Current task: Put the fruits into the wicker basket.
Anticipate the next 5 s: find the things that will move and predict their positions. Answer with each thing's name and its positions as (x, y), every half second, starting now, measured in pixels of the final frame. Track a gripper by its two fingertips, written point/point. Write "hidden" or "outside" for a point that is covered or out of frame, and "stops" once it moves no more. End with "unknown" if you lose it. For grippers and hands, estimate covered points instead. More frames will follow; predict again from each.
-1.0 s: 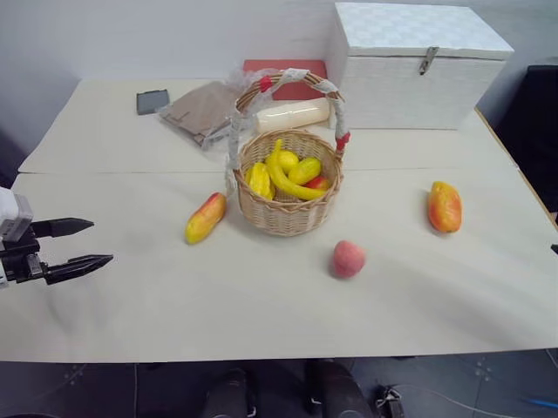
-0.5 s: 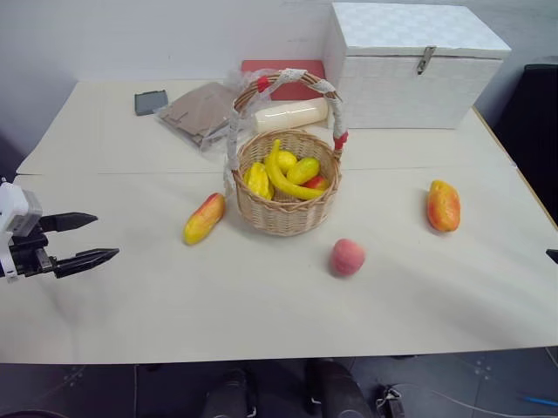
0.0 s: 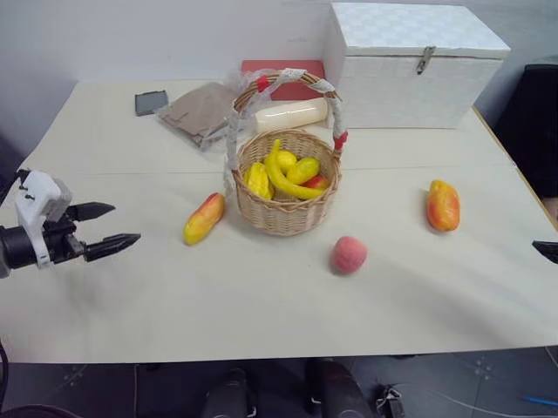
slender red-yellow mango: (204, 219) (214, 215) (224, 212) (237, 213) (310, 168) (304, 191) (312, 199) (308, 200) (305, 200) (297, 200) (300, 200)
pink peach: (349, 255) (356, 256) (364, 256) (362, 256) (362, 256) (364, 257) (364, 257) (359, 254) (353, 250) (316, 147) (283, 170)
orange-yellow papaya: (443, 206) (451, 212) (460, 215) (458, 214) (458, 214) (459, 213) (461, 215) (456, 212) (453, 211) (446, 207) (451, 207)
wicker basket: (286, 167) (297, 166) (308, 166) (305, 165) (305, 165) (307, 165) (308, 166) (303, 166) (300, 165) (292, 164) (295, 164)
left gripper: (115, 207)/(141, 235) (189, 202)/(214, 225) (218, 206)/(236, 225) (237, 206)/(251, 233) (303, 167)/(315, 185) (314, 140)/(342, 165) (244, 196)/(252, 237) (244, 203)/(247, 248) (258, 196)/(262, 242) (238, 175)/(248, 220) (241, 174)/(250, 220)
right gripper: (556, 192)/(532, 243) (411, 201)/(400, 258) (396, 193)/(383, 250) (395, 184)/(378, 239) (392, 180)/(373, 231) (398, 195)/(376, 239) (413, 237)/(390, 269) (392, 239)/(367, 261) (362, 243)/(338, 256) (331, 142)/(302, 156) (356, 170)/(326, 193)

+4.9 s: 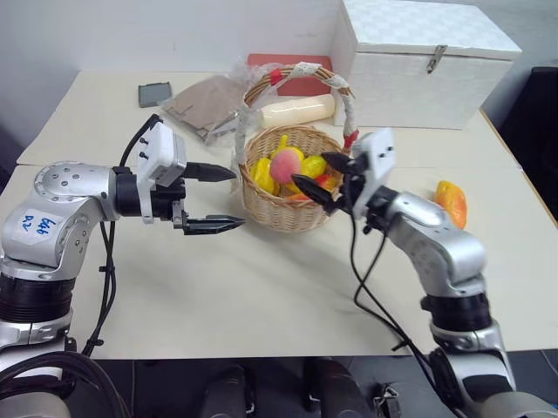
slender red-yellow mango: (298, 199) (306, 200) (304, 200) (304, 200) (301, 200) (298, 200) (297, 200) (301, 198) (303, 198) (326, 200) (413, 213)
pink peach: (285, 166) (276, 186) (274, 187) (273, 186) (270, 186) (267, 186) (267, 186) (270, 184) (271, 183) (290, 179) (382, 186)
orange-yellow papaya: (450, 206) (454, 212) (453, 210) (438, 205) (397, 191) (356, 177) (291, 153) (288, 164) (290, 163) (313, 161) (412, 173)
wicker basket: (293, 163) (301, 166) (299, 166) (298, 165) (294, 165) (291, 165) (291, 164) (295, 163) (297, 162) (322, 161) (426, 171)
left gripper: (236, 176)/(246, 221) (259, 168)/(265, 215) (266, 173)/(272, 221) (261, 172)/(269, 220) (253, 168)/(263, 217) (245, 164)/(257, 213) (243, 156)/(256, 204) (237, 152)/(253, 198) (240, 148)/(257, 194) (247, 152)/(263, 198) (270, 159)/(282, 204)
right gripper: (321, 154)/(291, 177) (498, 233)/(465, 256) (485, 220)/(453, 230) (454, 207)/(431, 213) (414, 197)/(391, 208) (373, 187)/(352, 204) (326, 159)/(299, 173) (376, 144)/(345, 162) (363, 122)/(331, 132) (389, 123)/(366, 129) (511, 140)/(488, 144)

